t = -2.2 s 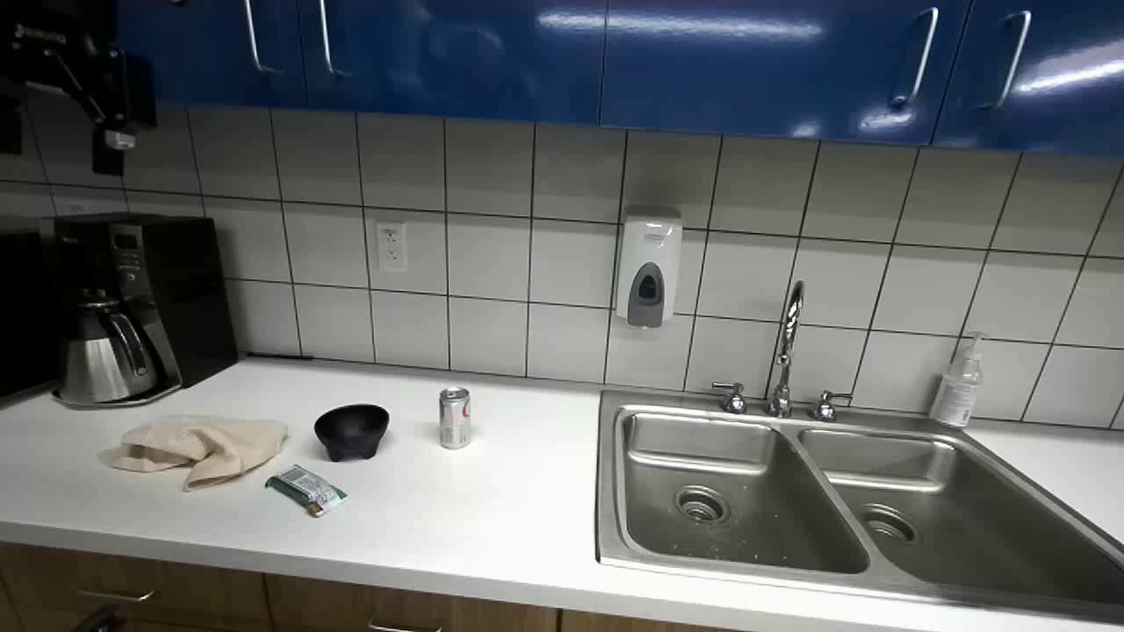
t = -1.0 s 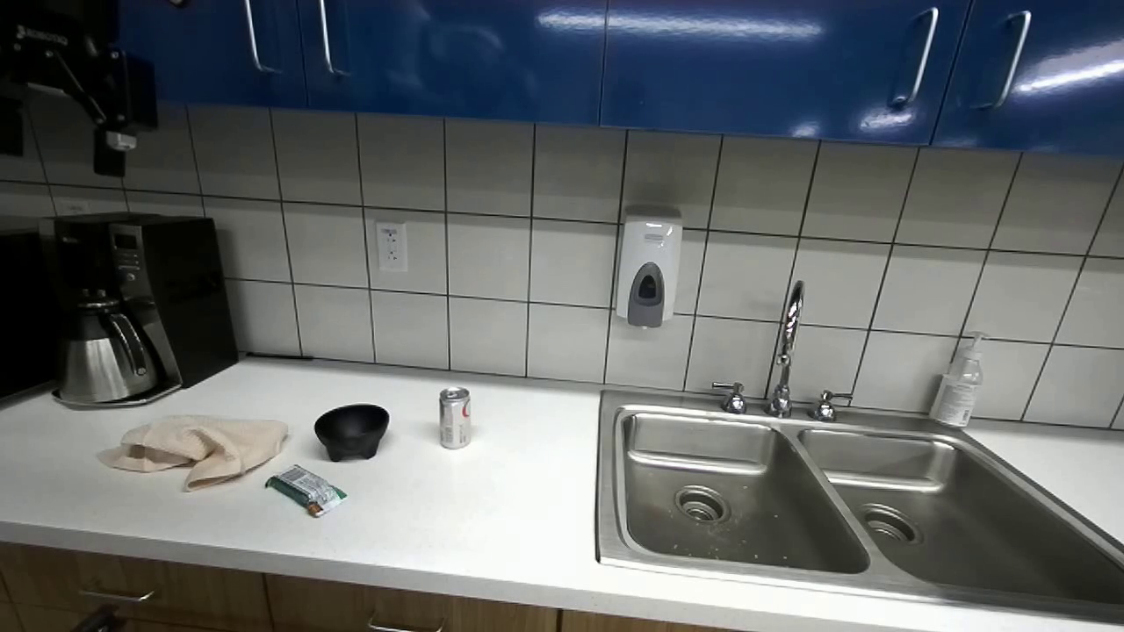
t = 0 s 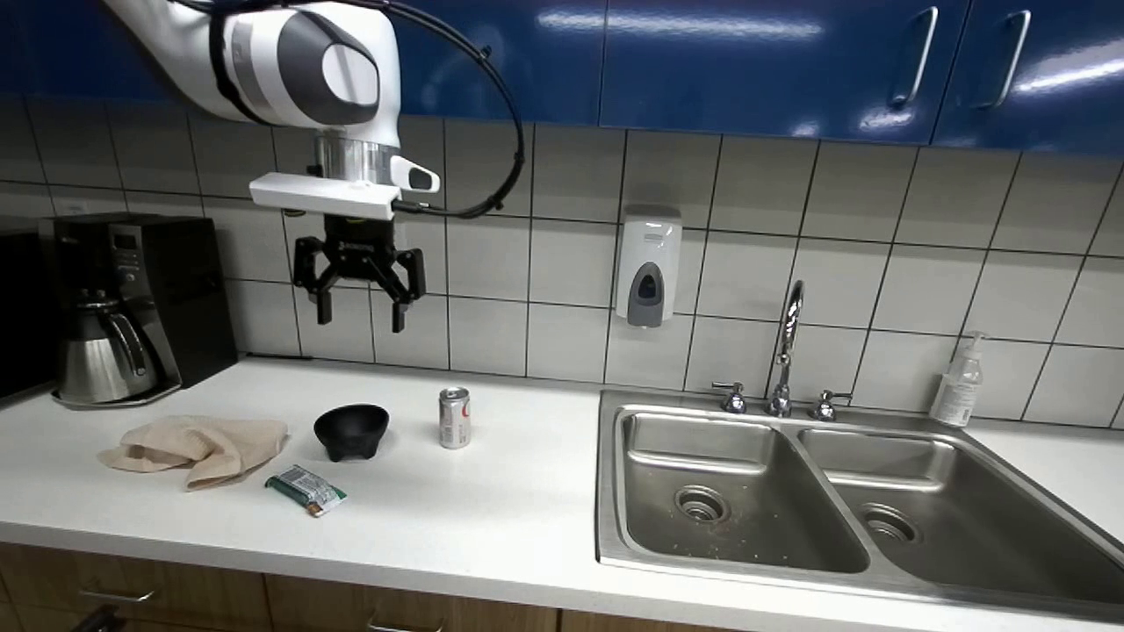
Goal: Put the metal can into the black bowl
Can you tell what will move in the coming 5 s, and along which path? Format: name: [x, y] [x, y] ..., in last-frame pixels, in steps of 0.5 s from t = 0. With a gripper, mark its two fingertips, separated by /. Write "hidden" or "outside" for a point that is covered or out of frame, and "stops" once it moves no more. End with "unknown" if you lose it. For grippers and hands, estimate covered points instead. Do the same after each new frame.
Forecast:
gripper: [397, 329]/[328, 323] [418, 365]/[355, 362] [432, 395]/[374, 393] [451, 403]/[400, 402] [462, 405]/[416, 405] [470, 404]/[426, 404] [477, 410]/[434, 409] stops

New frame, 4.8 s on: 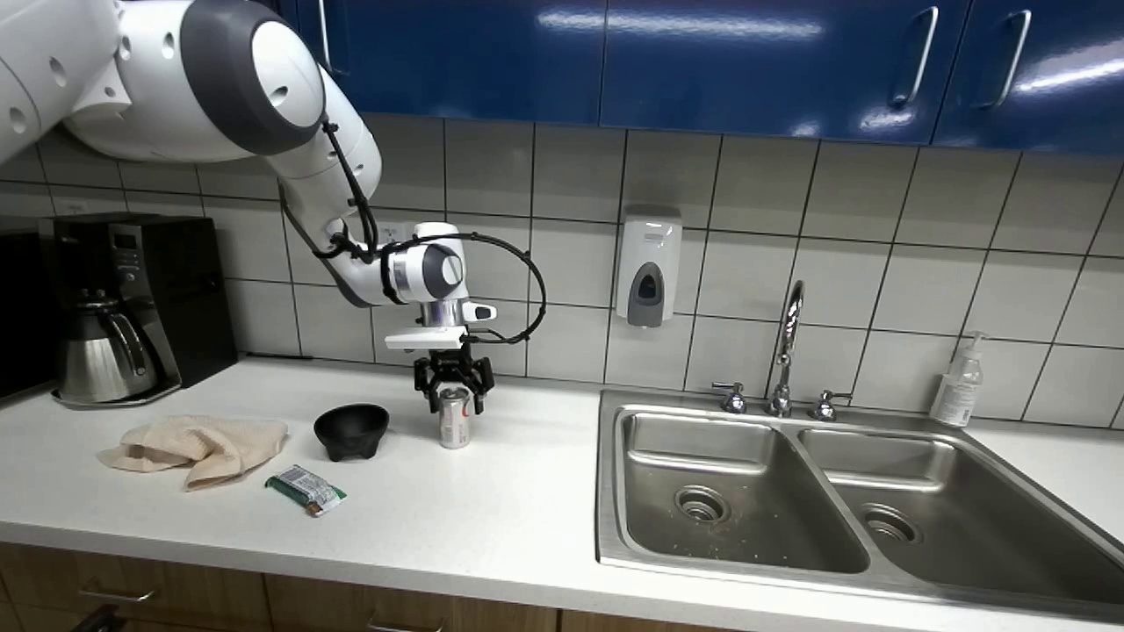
silver metal can: [455, 418] [455, 418] [459, 414] [468, 391] [454, 382] [424, 375] [392, 375] [371, 384] [350, 393] [345, 407] [350, 417]
gripper: [479, 413]/[437, 413] [478, 415]/[438, 415] [473, 417]/[444, 417] [488, 391]/[460, 390] [470, 385]/[441, 383] [440, 379]/[410, 377] [408, 377]/[376, 375] [381, 382]/[348, 382] [363, 391]/[329, 392] [362, 408]/[328, 410] [369, 415]/[332, 418]

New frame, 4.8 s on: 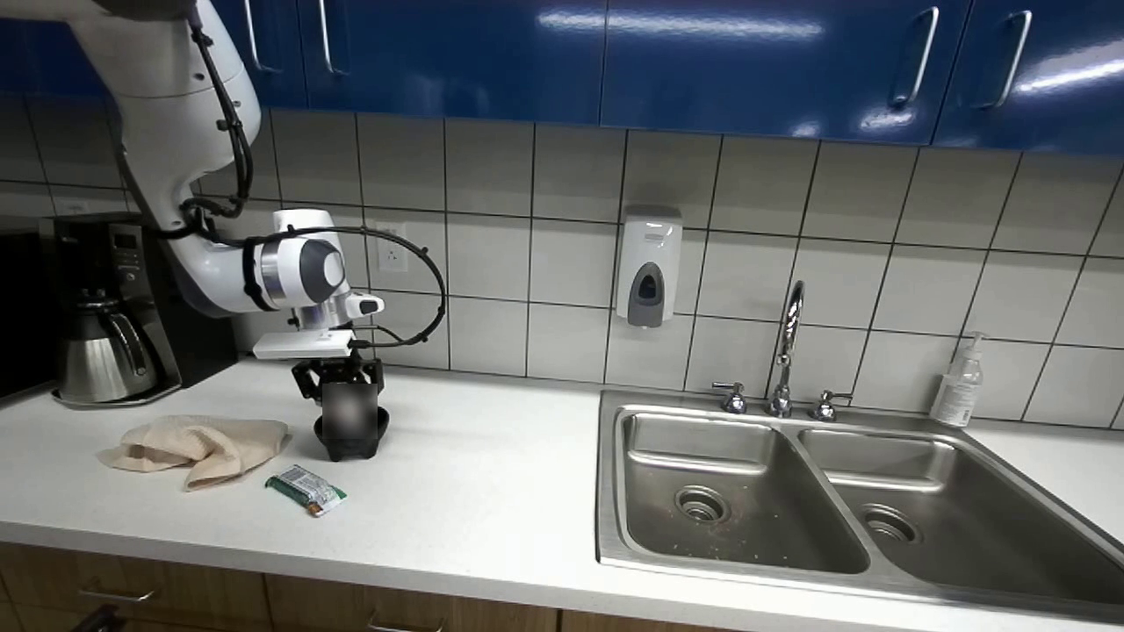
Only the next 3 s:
gripper: [366, 415]/[332, 417] [376, 406]/[328, 410] [389, 383]/[342, 386] [405, 375]/[356, 377] [419, 374]/[365, 379] [415, 377]/[356, 382] [413, 380]/[353, 386]

